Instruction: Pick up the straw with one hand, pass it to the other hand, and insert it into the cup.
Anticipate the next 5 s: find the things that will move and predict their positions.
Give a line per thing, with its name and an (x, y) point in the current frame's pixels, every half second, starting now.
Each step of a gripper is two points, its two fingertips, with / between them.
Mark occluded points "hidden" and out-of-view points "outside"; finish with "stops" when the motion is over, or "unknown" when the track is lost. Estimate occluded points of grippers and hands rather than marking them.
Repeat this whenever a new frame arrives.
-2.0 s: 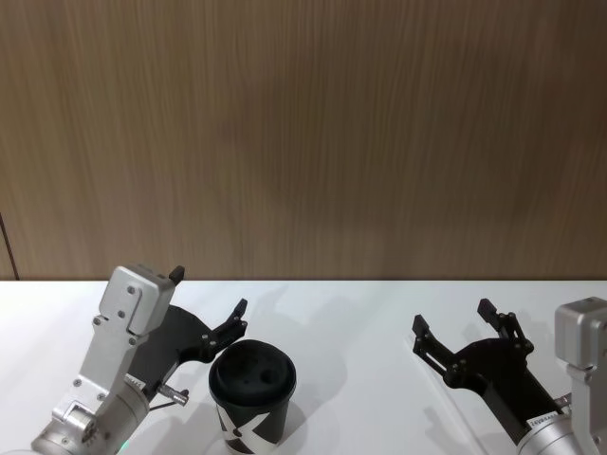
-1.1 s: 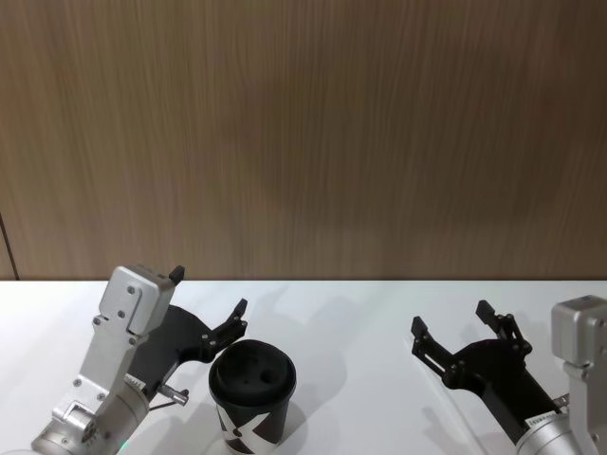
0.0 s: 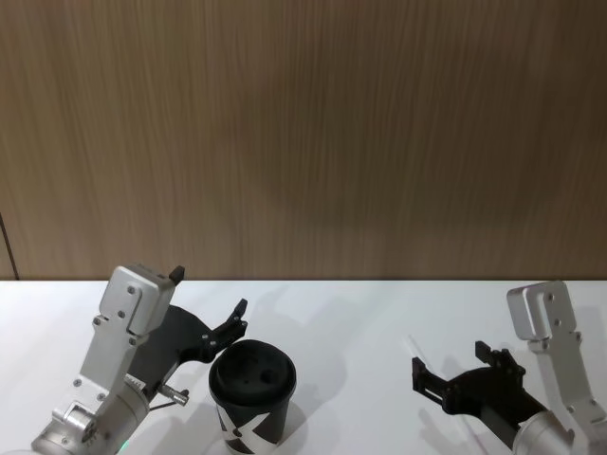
white straw: (447, 395) (447, 395) (447, 395) (447, 395) (447, 395) (447, 395) (436, 397) (425, 400) (426, 353) (420, 291) (371, 223)
robot's right gripper: (417, 361)/(477, 344) (436, 388)/(496, 368) (451, 405)/(510, 384) (450, 419)/(506, 397) (450, 426)/(506, 404) (460, 426)/(494, 413) (457, 439)/(467, 435) (454, 442)/(456, 441) (461, 402)/(463, 401) (454, 332)/(456, 331) (406, 272)/(408, 271)

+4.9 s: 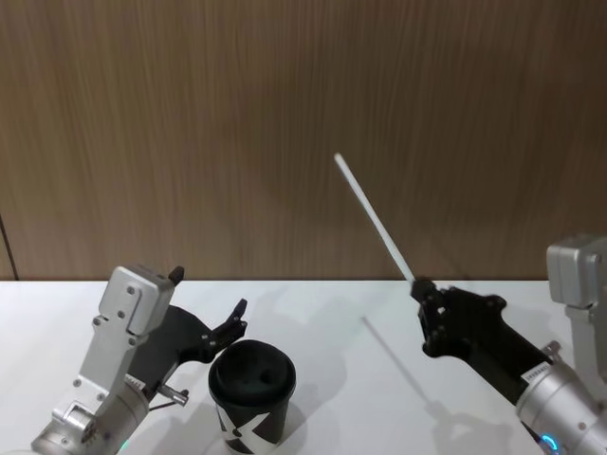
white straw: (385, 234) (314, 177) (226, 136) (203, 111) (210, 118) (214, 129) stops
robot's left gripper: (181, 269)/(242, 301) (182, 269)/(242, 301) (182, 269)/(242, 301) (181, 269)/(242, 301) (181, 269)/(242, 301) (181, 262)/(242, 293) (172, 228)/(237, 255) (148, 182)/(210, 204) (143, 146)/(190, 160) (153, 129)/(188, 134) (174, 120)/(204, 118)
robot's right gripper: (418, 283)/(421, 282) (351, 234)/(353, 232) (289, 202)/(291, 200) (267, 182)/(269, 180) (268, 184)/(270, 182) (270, 189)/(272, 187) stops

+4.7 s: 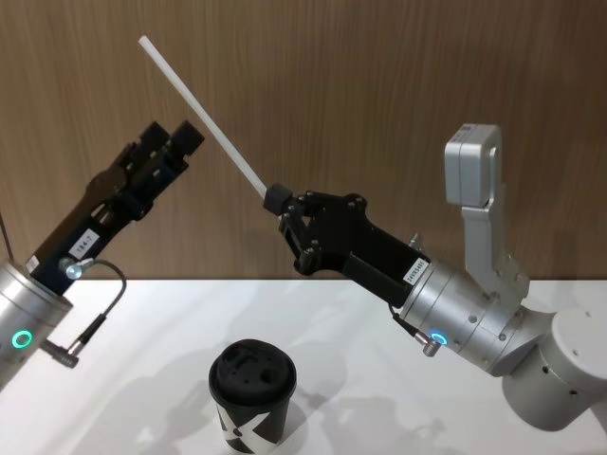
white straw: (216, 133) (216, 133) (216, 133) (216, 133) (216, 133) (214, 132) (204, 129) (209, 146) (217, 168) (229, 189) (243, 210)
robot's left gripper: (160, 124)/(192, 125) (181, 120)/(211, 116) (196, 112)/(227, 105) (206, 110)/(236, 102) (215, 111)/(231, 107) (218, 114)/(221, 113) (211, 112)/(212, 112) (208, 117)/(210, 117) (225, 147)/(227, 148) (239, 167)/(240, 168) (252, 187)/(254, 188)
robot's right gripper: (271, 191)/(273, 190) (271, 191)/(273, 190) (270, 191)/(273, 190) (270, 191)/(273, 190) (271, 191)/(273, 190) (270, 191)/(273, 190) (259, 195)/(276, 181) (245, 205)/(286, 172) (251, 222)/(302, 178) (290, 245)/(340, 201) (309, 258)/(359, 214)

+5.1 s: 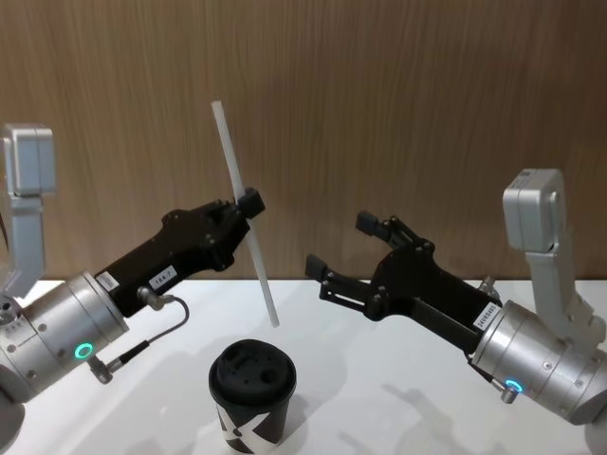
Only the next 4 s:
white straw: (246, 214) (255, 240) (261, 258) (263, 266) (266, 273) (271, 282) (278, 315) (280, 340) (278, 348)
robot's left gripper: (256, 194)/(258, 195) (269, 225)/(271, 226) (271, 238)/(273, 239) (275, 246)/(276, 247) (276, 252)/(278, 253) (282, 262)/(284, 263) (288, 274)/(292, 277) (277, 270)/(299, 284) (225, 241)/(269, 267)

